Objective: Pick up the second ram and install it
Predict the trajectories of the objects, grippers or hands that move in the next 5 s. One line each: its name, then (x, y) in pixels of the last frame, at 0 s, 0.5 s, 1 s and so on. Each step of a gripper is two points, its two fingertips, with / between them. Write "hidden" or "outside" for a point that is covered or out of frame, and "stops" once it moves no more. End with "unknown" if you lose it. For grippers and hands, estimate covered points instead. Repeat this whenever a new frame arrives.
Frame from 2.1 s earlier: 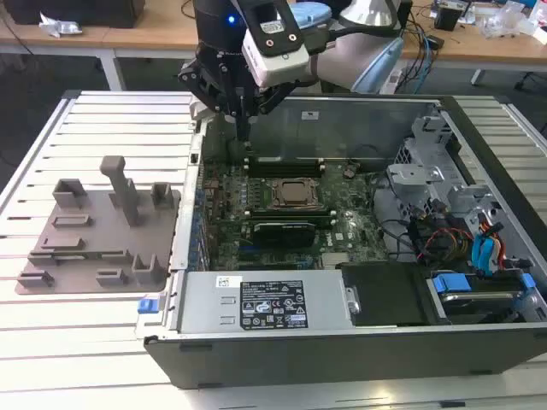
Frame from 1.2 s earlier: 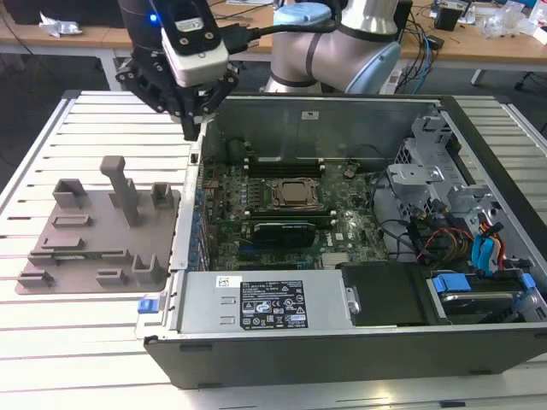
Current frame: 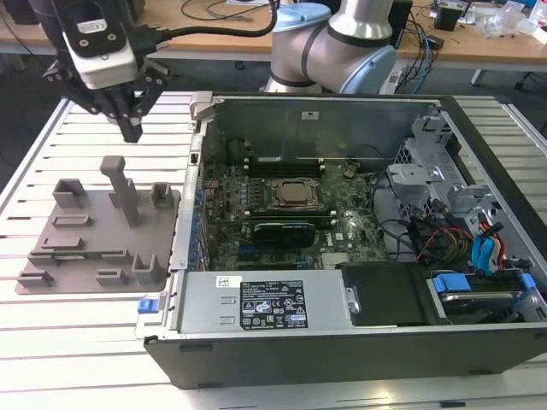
black robot gripper: (130, 142)/(134, 141) (102, 143)/(107, 142) (82, 144)/(87, 143) (67, 145)/(72, 144) (53, 150)/(59, 149) (46, 154)/(51, 153) (42, 157)/(47, 156) (38, 160)/(43, 158) (34, 163)/(39, 161) stops

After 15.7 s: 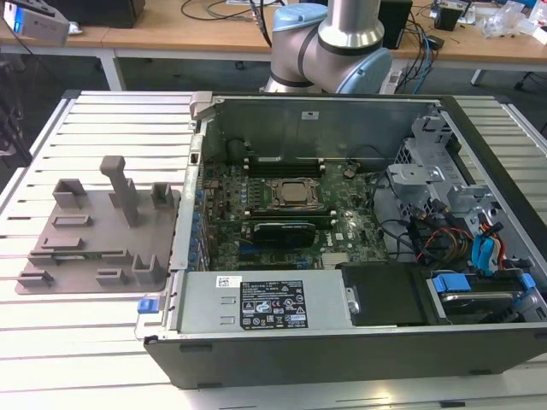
black robot gripper: (25, 165)/(28, 161) (26, 165)/(28, 161) (26, 165)/(29, 161) (26, 165)/(30, 161) (27, 168)/(32, 162) (29, 175)/(37, 166) (32, 182)/(42, 169) (35, 188)/(46, 174) (38, 193)/(49, 179) (42, 198)/(53, 184) (45, 203)/(56, 189)

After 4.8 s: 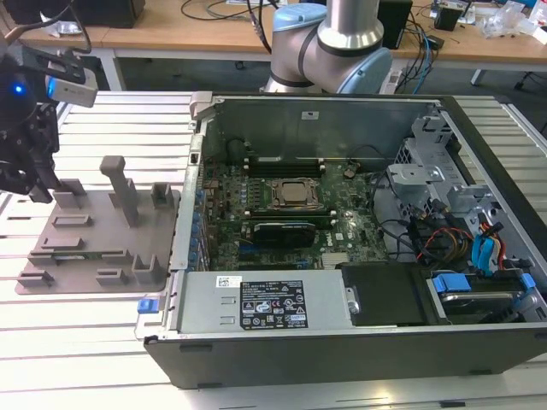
black robot gripper: (44, 202)/(55, 187) (47, 205)/(57, 191) (49, 209)/(59, 195) (52, 212)/(62, 198) (55, 217)/(64, 203) (59, 224)/(68, 210) (62, 231)/(71, 216) (65, 239)/(73, 224) (68, 246)/(75, 232) (71, 253)/(78, 239) (75, 260)/(81, 246)

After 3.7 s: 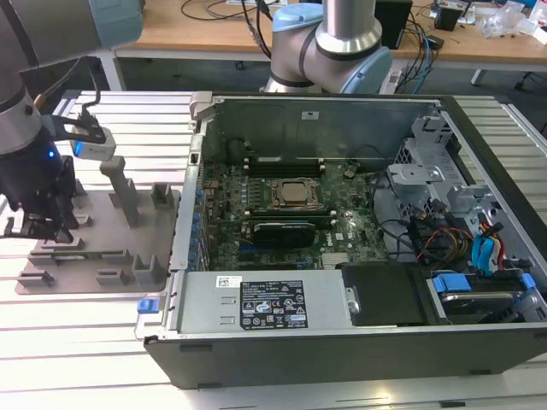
green RAM stick: (79, 255) (79, 255) (79, 255) (79, 255) (79, 256) (79, 256) (79, 257) (78, 256) (75, 251) (71, 246) (68, 241)
black robot gripper: (66, 242)/(74, 227) (69, 249)/(77, 235) (73, 256)/(80, 242) (75, 261)/(82, 248) (77, 261)/(82, 250) (78, 260)/(82, 251) (79, 259)/(82, 253) (80, 258)/(81, 253) (76, 252)/(78, 248) (73, 247)/(75, 243) (69, 242)/(71, 237)

